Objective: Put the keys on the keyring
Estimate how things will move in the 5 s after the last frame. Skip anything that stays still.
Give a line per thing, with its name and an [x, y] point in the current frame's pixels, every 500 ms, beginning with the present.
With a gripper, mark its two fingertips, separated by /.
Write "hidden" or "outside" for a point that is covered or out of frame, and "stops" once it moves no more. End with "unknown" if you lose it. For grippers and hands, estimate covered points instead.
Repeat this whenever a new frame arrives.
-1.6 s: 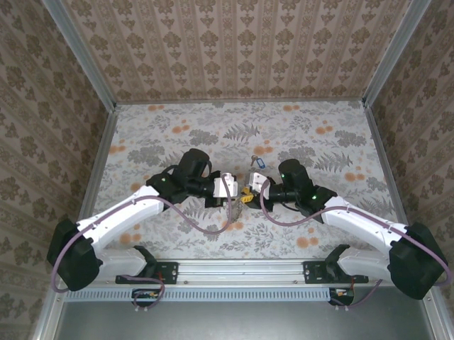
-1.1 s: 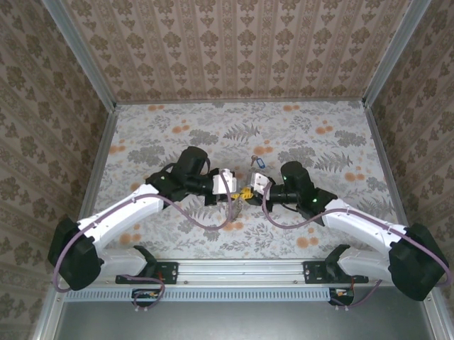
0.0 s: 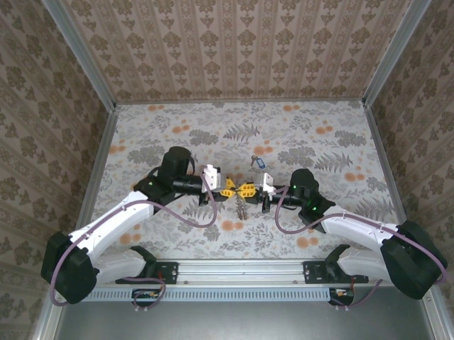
metal keyring holder with rings: [241, 204] [238, 205] [236, 206] [236, 207] [236, 208] [234, 206] [233, 203] [232, 199] [234, 199] [231, 197] [217, 193]
robot's left gripper: [235, 189]/[235, 193] [234, 193]/[234, 193] [233, 193]/[233, 193] [234, 197]/[234, 197] [233, 192]/[232, 197] [233, 189]/[233, 196] [233, 192]/[233, 193] [230, 189]/[230, 189] [228, 185]/[228, 185] [223, 182]/[223, 182] [212, 184]/[212, 184]
robot's right gripper: [238, 192]/[238, 191] [238, 196]/[239, 189] [240, 200]/[241, 191] [238, 200]/[239, 193] [236, 196]/[236, 195] [235, 193]/[235, 193] [235, 194]/[236, 191] [241, 191]/[244, 179] [249, 176]/[254, 164] [263, 141]/[272, 142] [252, 152]/[261, 152]

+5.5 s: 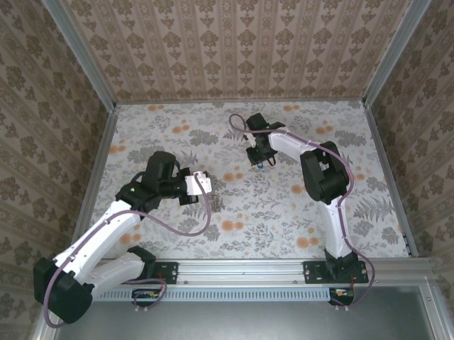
key with blue tag: [258, 162] [258, 162] [259, 159] [260, 157] [260, 157] [261, 157] [262, 159] [261, 162] [250, 174] [244, 181] [243, 183]
metal keyring holder with rings: [214, 195] [219, 200] [216, 197] [213, 197] [218, 199] [217, 198] [218, 198] [221, 198] [229, 197] [236, 195] [241, 193]
robot's left gripper: [210, 185]/[210, 185] [210, 186]/[210, 186] [210, 187]/[210, 187] [210, 187]/[210, 187] [210, 187]/[210, 187] [210, 187]/[210, 187] [210, 188]/[211, 188] [213, 186]/[213, 186] [223, 184]/[223, 184] [231, 181]/[231, 181] [235, 179]/[235, 179]
robot's right gripper: [254, 161]/[261, 157] [257, 159]/[260, 158] [260, 155]/[261, 154] [259, 155]/[264, 153] [258, 151]/[262, 149] [260, 152]/[265, 150] [263, 151]/[264, 150] [261, 151]/[262, 151] [251, 162]/[251, 161] [247, 178]/[247, 177] [243, 177]/[244, 177]

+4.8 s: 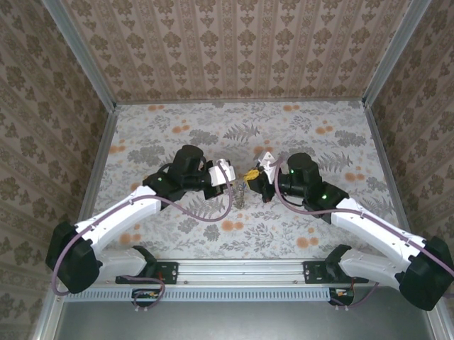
key with blue tag: [243, 183] [243, 183] [244, 183] [246, 181] [247, 179] [250, 179] [253, 181] [255, 185] stops
metal keyring holder with rings: [238, 193] [241, 191] [240, 190] [242, 189] [243, 188] [243, 188] [246, 192] [249, 195] stops
robot's left gripper: [234, 180]/[234, 180] [236, 177]/[236, 177] [238, 177]/[238, 177] [238, 177]/[238, 177] [239, 177]/[239, 177] [240, 177]/[240, 177] [243, 178]/[243, 178] [245, 181]/[245, 182] [247, 182]/[247, 182] stops
robot's right gripper: [244, 178]/[244, 177] [242, 178]/[242, 177] [242, 175]/[242, 175] [243, 173]/[244, 172] [245, 172]/[245, 171] [248, 172]/[249, 171] [251, 176]/[255, 170] [256, 180]/[258, 174] [253, 183]/[254, 178] [252, 185]/[253, 179] [256, 188]/[258, 180]

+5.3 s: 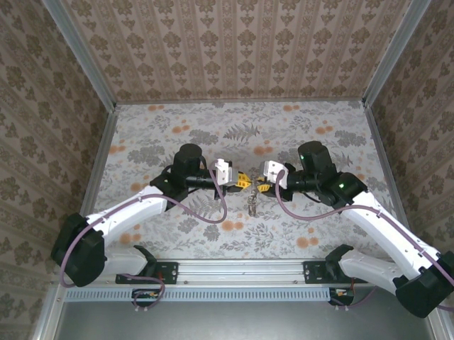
robot's right gripper: [258, 187]/[259, 180] [256, 186]/[257, 182] [255, 184]/[255, 183] [257, 186]/[257, 185] [257, 187]/[257, 186] [259, 189]/[260, 184] [258, 191]/[259, 183] [260, 187]/[262, 180] [258, 191]/[259, 182] [257, 189]/[257, 188] [261, 191]/[261, 190]

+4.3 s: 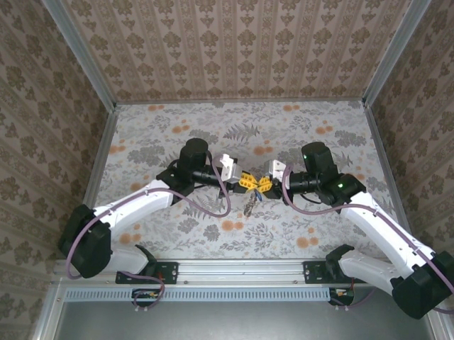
robot's left gripper: [257, 186]/[257, 186] [256, 188]/[256, 188] [251, 190]/[251, 190] [249, 179]/[248, 191] [258, 185]/[257, 195] [257, 191]/[257, 191] [258, 193]/[258, 193] [259, 192]/[259, 192] [257, 186]/[256, 192] [260, 192]/[260, 192] [260, 190]/[260, 190]

